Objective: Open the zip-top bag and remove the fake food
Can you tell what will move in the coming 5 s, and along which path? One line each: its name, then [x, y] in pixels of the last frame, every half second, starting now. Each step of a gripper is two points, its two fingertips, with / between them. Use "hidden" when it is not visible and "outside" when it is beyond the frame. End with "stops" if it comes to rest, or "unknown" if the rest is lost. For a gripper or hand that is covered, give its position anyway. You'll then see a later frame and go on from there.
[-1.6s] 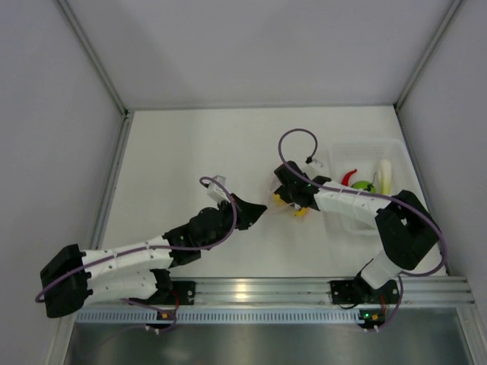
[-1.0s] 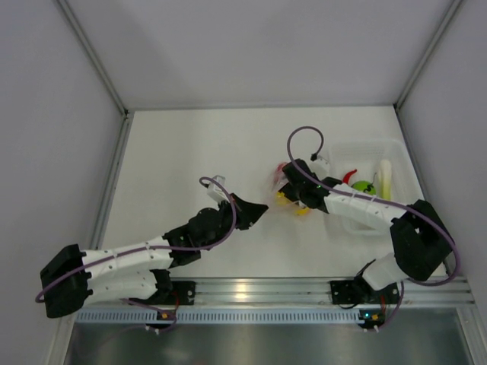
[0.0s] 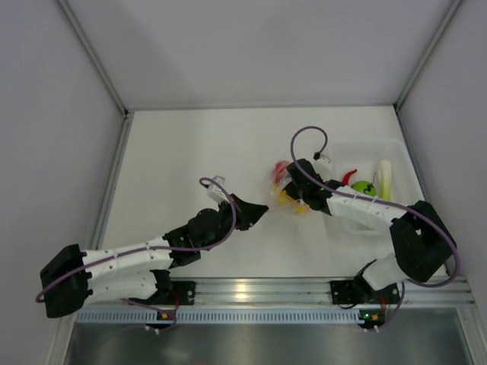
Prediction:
yellow toy pear: [287, 195] [291, 195] [294, 196] [298, 196] [297, 195] [294, 196] [294, 197] [290, 195] stops
robot's left gripper: [267, 208]/[267, 208] [264, 214]/[264, 214] [275, 198]/[276, 197] [280, 186]/[287, 186] [277, 192]/[285, 191] [280, 197]/[282, 197] [282, 197]/[282, 197] [281, 195]/[281, 195] [278, 195]/[278, 195] stops
robot's right gripper: [283, 182]/[295, 191] [299, 173]/[308, 182] [298, 177]/[308, 185] [297, 181]/[308, 189] [297, 179]/[308, 187] [294, 181]/[305, 189] [290, 183]/[302, 192] [284, 182]/[296, 191] [279, 181]/[289, 188] [282, 181]/[292, 187] [284, 181]/[294, 185]

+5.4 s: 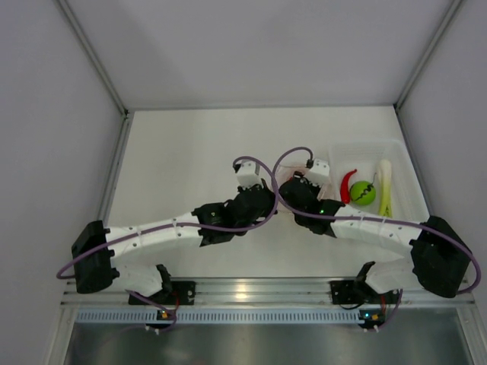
clear zip-top bag: [298, 192] [294, 189] [295, 192] [293, 195] [291, 196] [290, 196] [290, 195] [291, 195] [288, 193] [284, 193] [283, 193]
yellow toy pear: hidden hidden hidden [294, 188] [289, 187] [285, 188] [285, 185] [317, 147] [349, 159] [350, 167] [353, 166]
red toy bell pepper: [293, 184] hidden hidden [288, 188] hidden hidden hidden [287, 187] [283, 186] [279, 186] [278, 186]
orange-yellow toy mango: hidden hidden [294, 214] [294, 215] [293, 215] [293, 213] [294, 212] [293, 208] [290, 207] stops
robot's left gripper: [275, 195]/[275, 195] [276, 191]/[276, 191] [276, 191]/[276, 191] [286, 194]/[286, 194] [268, 191]/[268, 191] [268, 190]/[268, 190] [268, 189]/[268, 189] [267, 186]/[267, 186] stops
robot's right gripper: [293, 185]/[303, 188] [283, 182]/[294, 182] [281, 182]/[292, 182] [291, 184]/[302, 184] [291, 184]/[302, 183] [279, 184]/[290, 180] [284, 180]/[294, 176] [303, 143]/[315, 141] [357, 148]/[367, 152] [348, 159]/[357, 162] [344, 154]/[366, 161]

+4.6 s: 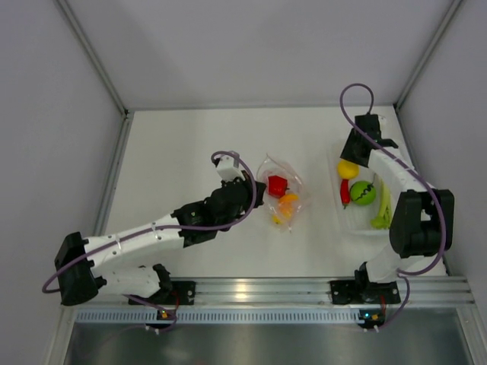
clear zip-top bag: [283, 193] [283, 193] [283, 193] [283, 193] [283, 195] [283, 195] [284, 197] [284, 200] [283, 202] [287, 205] [290, 209]
yellow toy pear: [348, 167] [354, 165] hidden [366, 164] stops
red toy bell pepper: [278, 186] [278, 186] [278, 186] [279, 186] [280, 187] [280, 189] [280, 191] [276, 191] [271, 191] [278, 196] [285, 200]
orange-yellow toy mango: [286, 207] [286, 207] [286, 207] [286, 207] [285, 209] [284, 211] [284, 214] [287, 214] [288, 215] [292, 222] [295, 228]
robot's left gripper: [264, 185]/[264, 185] [264, 185]/[264, 185] [264, 185]/[264, 185] [267, 185]/[267, 185] [269, 186]/[269, 186] [270, 185]/[270, 185] [270, 185]/[270, 185] [275, 191]/[275, 191] [274, 198]/[274, 198] [271, 199]/[271, 199] [271, 200]/[271, 200]
robot's right gripper: [347, 157]/[359, 161] [341, 144]/[367, 152] [294, 157]/[303, 157] [277, 179]/[283, 178] [276, 188]/[280, 188] [278, 196]/[281, 196] [284, 201]/[285, 201] [289, 196]/[291, 196] [283, 198]/[285, 198] [283, 205]/[288, 204] [296, 211]/[300, 211]

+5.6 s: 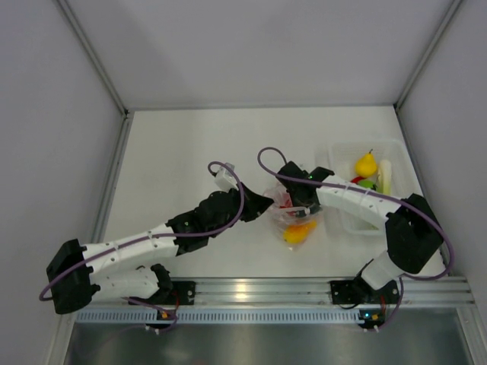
clear zip-top bag: [294, 213] [291, 210] [290, 207] [286, 205] [282, 203] [280, 204] [284, 208] [283, 213] [282, 218] [272, 217] [289, 199]
red toy bell pepper: [289, 202] [288, 203] [287, 201] [280, 199] [273, 198] [266, 195] [271, 200] [271, 206] [271, 212] [262, 210] [293, 195]
orange-yellow toy mango: [298, 232] [293, 230] [291, 225] [287, 222] [283, 218] [282, 218] [287, 226] [286, 231] [284, 237] [267, 238] [281, 218]
robot's left gripper: [271, 200]/[271, 200] [274, 196]/[274, 196] [279, 198]/[279, 198] [285, 199]/[285, 199] [285, 198]/[285, 198] [274, 196]/[274, 196] [272, 196]/[272, 196] [272, 195]/[272, 195] [272, 189]/[272, 189] [278, 169]/[278, 169] [299, 168]/[299, 168]
robot's right gripper: [305, 217]/[308, 217] [291, 210]/[293, 210] [286, 202]/[291, 202] [274, 199]/[283, 199] [272, 194]/[279, 195] [283, 202]/[289, 201] [287, 210]/[294, 209] [294, 219]/[300, 217] [291, 227]/[295, 225] [273, 229]/[276, 228] [291, 202]/[292, 202]

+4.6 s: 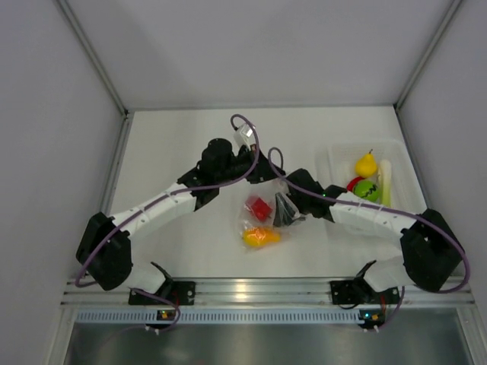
clear zip-top bag: [268, 216] [297, 193] [301, 201] [300, 204] [298, 205] [295, 204] [293, 202] [287, 209] [281, 220] [278, 227] [277, 236]
red toy bell pepper: [259, 208] [306, 190] [300, 195] [300, 197] [293, 197] [284, 198] [278, 199] [270, 212] [260, 223] [257, 232] [254, 240]
orange-yellow toy mango: [261, 237] [289, 211] [300, 220] [297, 223] [294, 223] [292, 222] [294, 219] [292, 228] [283, 240] [280, 248] [275, 259]
robot's left gripper: [284, 171]/[284, 171] [300, 171]/[300, 171] [288, 181]/[288, 181] [285, 180]/[285, 180] [290, 183]/[290, 183] [296, 187]/[296, 187] [298, 187]/[298, 187] [308, 189]/[308, 189] [295, 191]/[295, 191] [296, 197]/[296, 197] [294, 199]/[295, 199]
robot's right gripper: [274, 225]/[276, 225] [301, 199]/[302, 199] [306, 210]/[308, 211] [302, 214]/[305, 214] [308, 206]/[311, 206] [302, 196]/[306, 197] [290, 188]/[292, 188] [286, 192]/[287, 192] [283, 212]/[285, 212] [290, 229]/[292, 229] [287, 239]/[289, 239]

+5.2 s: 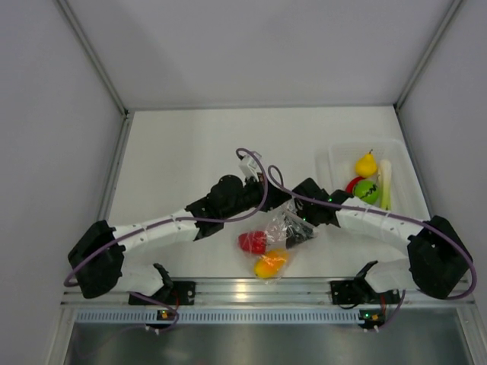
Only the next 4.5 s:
clear zip-top bag: [276, 240] [290, 214] [301, 211] [297, 213] [290, 216] [287, 218] [287, 219] [295, 209] [294, 204] [290, 202]
red toy bell pepper: [253, 243] [283, 206] [289, 206] [283, 207] [270, 209] [268, 213] [268, 214] [283, 205] [288, 202] [287, 202]
orange-yellow toy mango: [272, 264] [280, 231] [291, 230] [287, 233] [280, 233] [277, 236] [277, 238] [297, 228] [303, 223] [302, 221]
robot's left gripper: [290, 194]/[290, 194] [307, 179]/[308, 179] [318, 186]/[318, 186] [314, 187]/[314, 187] [313, 193]/[313, 193] [312, 191]/[312, 191] [317, 190]/[317, 190] [283, 195]/[283, 195] [267, 199]/[267, 199] [263, 201]/[263, 201]
robot's right gripper: [287, 247]/[289, 246] [291, 222]/[291, 222] [298, 205]/[298, 205] [291, 203]/[296, 204] [286, 201]/[288, 201] [283, 200]/[283, 200] [291, 208]/[291, 208] [312, 190]/[312, 190] [301, 200]/[301, 200] [283, 200]/[286, 199]

